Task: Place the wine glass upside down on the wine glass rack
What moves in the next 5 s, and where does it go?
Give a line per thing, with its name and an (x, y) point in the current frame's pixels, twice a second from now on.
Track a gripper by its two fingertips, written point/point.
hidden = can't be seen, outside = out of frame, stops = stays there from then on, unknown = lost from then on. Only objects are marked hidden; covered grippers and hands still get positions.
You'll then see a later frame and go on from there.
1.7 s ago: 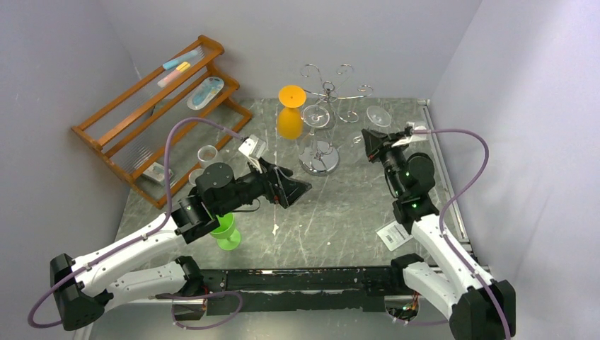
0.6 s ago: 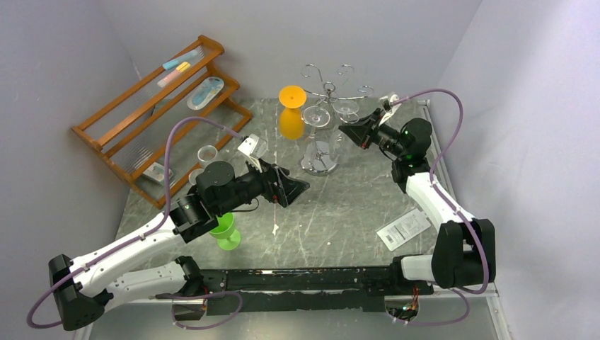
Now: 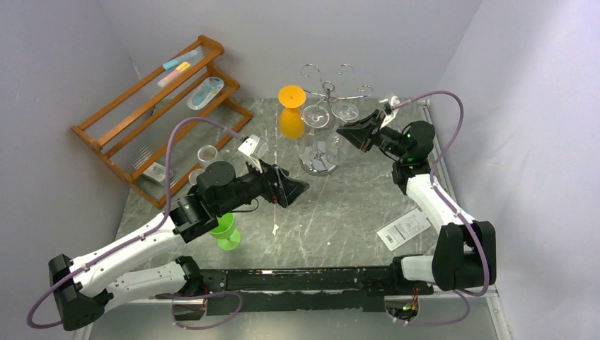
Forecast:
green wine glass: (222, 228) (222, 228) (222, 228) (222, 228) (222, 228) (222, 228) (227, 227) (260, 200) (304, 186) (308, 187) (309, 184)
robot's left gripper: (289, 172)/(308, 184) (287, 171)/(306, 183) (283, 173)/(303, 184) (271, 165)/(295, 175) (239, 178)/(267, 186) (227, 213)/(249, 217) (238, 223)/(241, 223) (271, 199)/(271, 200) (302, 187)/(303, 187) (306, 192)/(307, 192) (308, 189)/(308, 189)
robot's right gripper: (338, 128)/(339, 126) (346, 125)/(347, 124) (348, 126)/(349, 125) (346, 130)/(355, 125) (354, 142)/(364, 138) (364, 154)/(372, 157) (361, 162)/(369, 167) (362, 166)/(369, 175) (348, 177)/(350, 188) (333, 185)/(336, 199) (337, 184)/(339, 203)

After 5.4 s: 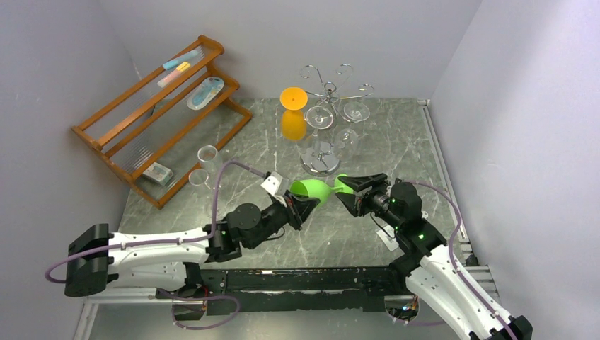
green wine glass: (318, 191) (323, 191) (326, 189) (329, 189) (331, 189) (334, 188) (336, 187) (338, 186) (337, 187) (335, 187) (330, 185)
robot's left gripper: (318, 198)/(319, 198) (325, 205)/(325, 206) (324, 201)/(324, 201) (328, 201)/(328, 202) (326, 201)/(335, 208) (306, 204)/(326, 215) (308, 201)/(325, 206) (327, 187)/(340, 182) (332, 173)/(337, 168) (333, 171)/(333, 171) (327, 169)/(327, 169)
robot's right gripper: (340, 178)/(338, 192) (340, 183)/(338, 193) (341, 186)/(340, 195) (338, 184)/(337, 188) (337, 185)/(337, 185) (350, 168)/(350, 168) (349, 165)/(349, 164) (337, 174)/(337, 173) (334, 178)/(335, 178) (330, 187)/(337, 172) (347, 197)/(355, 182)

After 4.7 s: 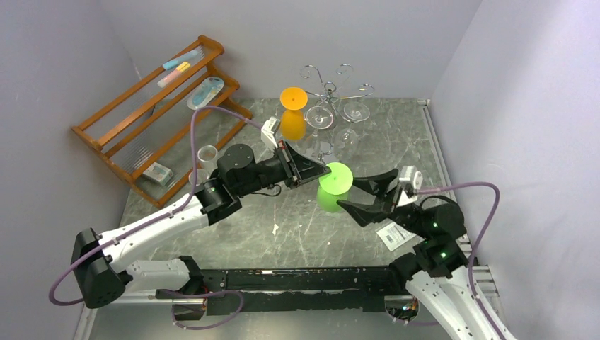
green wine glass: (334, 187) (327, 184) (334, 188) (345, 178) (383, 147) (381, 112) (382, 82) (369, 75) (355, 83) (356, 91) (356, 102)
robot's left gripper: (329, 169)/(329, 169) (323, 168)/(324, 168) (332, 173)/(332, 173) (321, 169)/(331, 165) (290, 159)/(304, 157) (270, 164)/(288, 167) (273, 159)/(296, 163) (263, 147)/(289, 151) (250, 143)/(277, 145) stops
robot's right gripper: (338, 199)/(347, 179) (356, 180)/(360, 176) (342, 177)/(343, 177) (347, 167)/(347, 167) (391, 137)/(391, 137) (390, 84)/(390, 84) (374, 64)/(374, 64) (362, 60)/(362, 60) (348, 69)/(348, 69) (353, 73)/(353, 73) (352, 84)/(352, 84)

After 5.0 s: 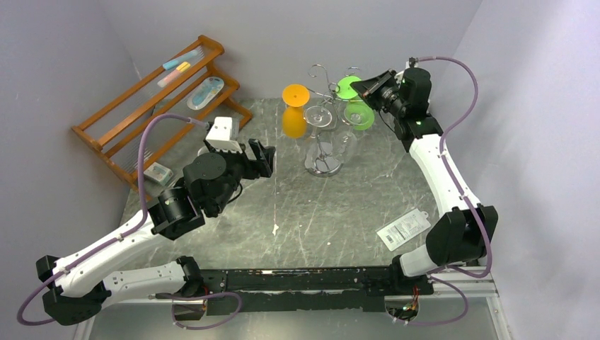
green wine glass: (356, 103) (366, 102) (374, 107) (379, 106) (375, 107) (360, 113) stops
clear wine glass: (205, 191) (205, 191) (205, 191) (205, 191) (205, 191) (205, 191) (205, 191) (205, 191) (205, 191) (222, 194) (256, 201)
robot's left gripper: (246, 144)/(274, 147) (244, 144)/(272, 147) (244, 144)/(273, 147) (244, 145)/(272, 148) (242, 145)/(271, 148) (241, 147)/(270, 152) (230, 155)/(260, 160) (206, 158)/(225, 159) (197, 174)/(213, 174) (216, 177)/(217, 177) (256, 182)/(257, 182)
robot's right gripper: (353, 85)/(353, 85) (365, 83)/(365, 83) (373, 86)/(373, 86) (378, 85)/(378, 85) (376, 83)/(377, 84) (378, 77)/(386, 87) (400, 83)/(412, 94) (395, 109)/(405, 118) (391, 129)/(400, 136) (390, 136)/(397, 142) (379, 168)/(384, 176)

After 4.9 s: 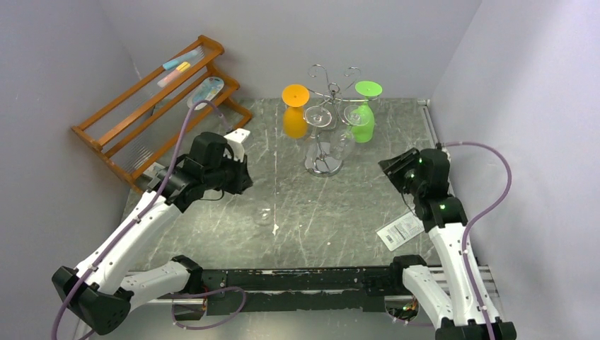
clear wine glass: (250, 199) (304, 217) (336, 215) (341, 209) (344, 208) (346, 207) (354, 193) (378, 173) (374, 172) (367, 171) (364, 175)
robot's left gripper: (251, 182)/(252, 183) (303, 207)/(304, 208) (337, 220)/(338, 221) (344, 214)/(345, 215) (349, 215)/(350, 216) (351, 214)/(352, 215) (336, 203)/(357, 225) (333, 183)/(352, 206) (345, 171)/(359, 193) (345, 154)/(356, 177) (353, 152)/(359, 175)
robot's right gripper: (381, 163)/(387, 171) (362, 188)/(365, 198) (355, 198)/(357, 209) (354, 200)/(357, 212) (352, 197)/(354, 206) (349, 199)/(349, 199) (362, 175)/(362, 175) (383, 155)/(384, 155) (371, 161)/(371, 161) (361, 159)/(361, 158) (357, 166)/(357, 165)

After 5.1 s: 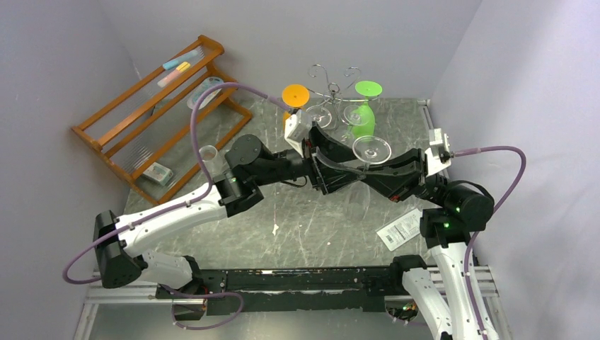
clear wine glass: (364, 178) (362, 179) (360, 179) (353, 178) (344, 176) (342, 178) (341, 178) (336, 176) (295, 154) (251, 114) (257, 89)
robot's left gripper: (361, 156)/(365, 175) (375, 166)/(376, 176) (376, 162)/(377, 168) (368, 165)/(369, 167) (360, 165)/(360, 167) (359, 171)/(359, 173) (355, 168)/(357, 179) (350, 176)/(351, 179) (297, 151)/(299, 153) (247, 102)/(250, 102) (272, 78)/(273, 80)
robot's right gripper: (357, 169)/(357, 168) (355, 170)/(356, 169) (354, 173)/(354, 172) (358, 179)/(363, 160) (363, 165)/(363, 162) (361, 156)/(361, 158) (362, 153)/(362, 153) (365, 148)/(362, 156) (364, 137)/(364, 150) (374, 132)/(379, 143) (379, 131)/(385, 142)

